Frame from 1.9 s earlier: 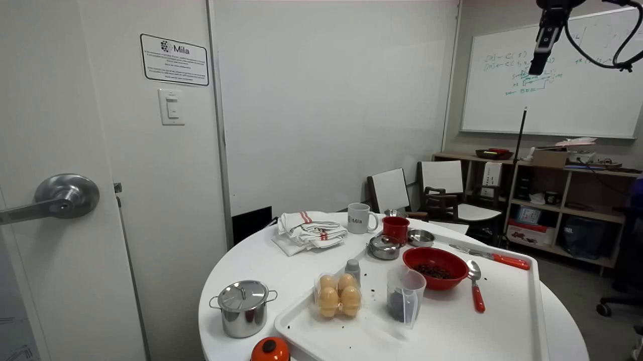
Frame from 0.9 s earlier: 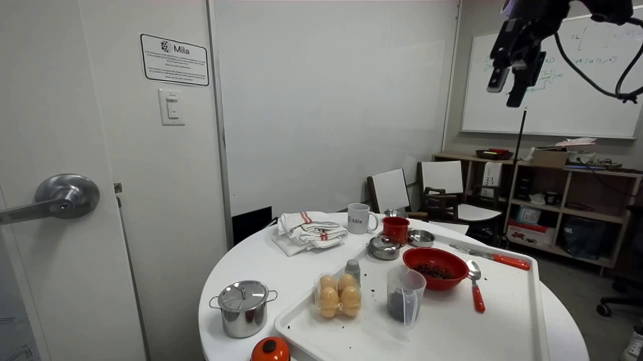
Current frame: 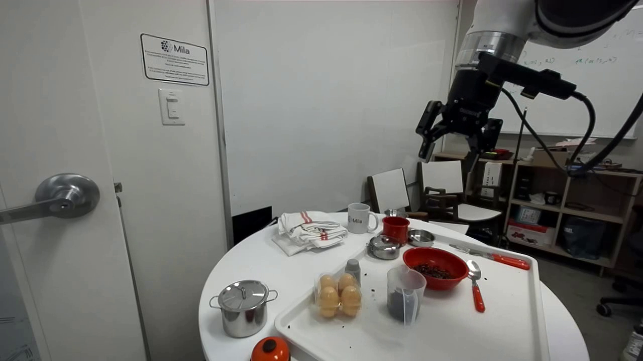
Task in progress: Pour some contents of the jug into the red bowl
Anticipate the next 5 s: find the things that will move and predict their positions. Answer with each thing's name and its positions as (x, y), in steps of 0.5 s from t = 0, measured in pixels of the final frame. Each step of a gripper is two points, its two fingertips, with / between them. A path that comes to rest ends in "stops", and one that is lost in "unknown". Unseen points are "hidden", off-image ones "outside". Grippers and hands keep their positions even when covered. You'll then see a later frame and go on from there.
clear plastic measuring jug: (405, 295) (405, 295) (405, 295) (405, 295) (405, 295) (405, 295) (405, 295) (404, 294) (402, 293) (392, 284) (394, 269)
gripper: (463, 171)/(423, 163) (464, 186)/(423, 180) (453, 217)/(412, 217) (439, 244)/(396, 247) (427, 256)/(384, 258) (440, 264)/(395, 273) (439, 286)/(394, 293) (436, 312)/(399, 318) (417, 317)/(405, 318) (404, 307)/(392, 308) (406, 285)/(394, 286)

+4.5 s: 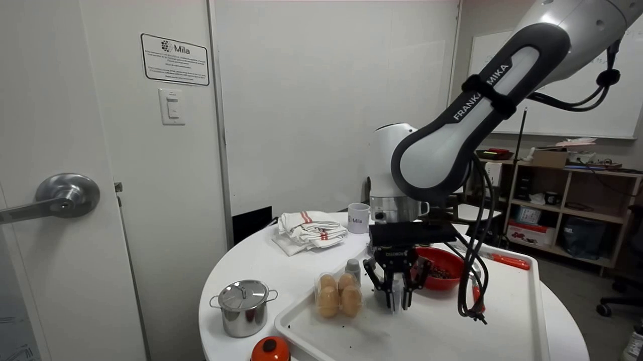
clear plastic measuring jug: (392, 285) (394, 270) (398, 260) (410, 254) (425, 250) (442, 247) (444, 250) (425, 243) (429, 224) (446, 212) (457, 203)
gripper: (405, 309)/(393, 309) (405, 286)/(393, 286) (423, 272)/(412, 273) (428, 264)/(417, 265) (461, 257)/(450, 258) (490, 248)/(479, 248) (479, 252)/(468, 253) (443, 246)/(431, 244) (448, 216)/(436, 212) (478, 199)/(466, 195) (496, 191)/(484, 185)

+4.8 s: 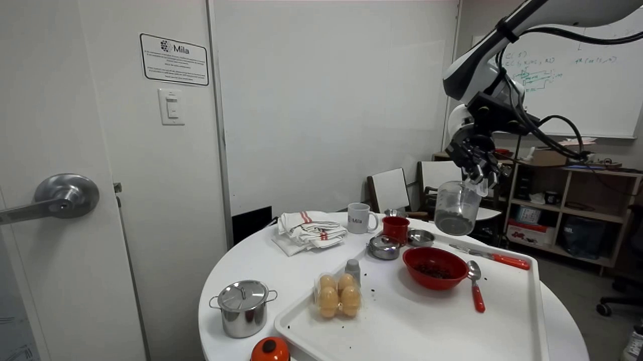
clear plastic measuring jug: (457, 208) (456, 197) (456, 186) (455, 176) (451, 169) (449, 164) (448, 160) (449, 157) (446, 161) (436, 186) (423, 221)
gripper: (495, 191)/(482, 185) (501, 187)/(489, 182) (495, 162)/(481, 157) (479, 147)/(466, 143) (473, 139)/(461, 135) (474, 130)/(462, 126) (473, 126)/(461, 123) (474, 123)/(462, 119) (472, 124)/(460, 121) (456, 154)/(444, 150) (438, 202)/(425, 198)

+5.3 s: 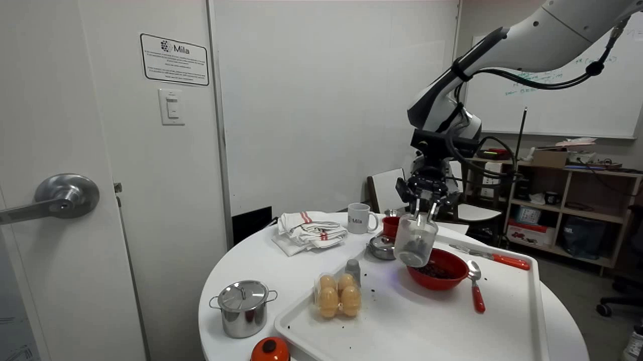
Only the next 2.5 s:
clear plastic measuring jug: (416, 240) (412, 253) (409, 264) (419, 275) (431, 291) (435, 298)
gripper: (433, 222)/(420, 219) (435, 247)/(422, 245) (428, 276)/(416, 274) (436, 295)/(424, 293) (451, 309)/(439, 307) (467, 315)/(435, 312)

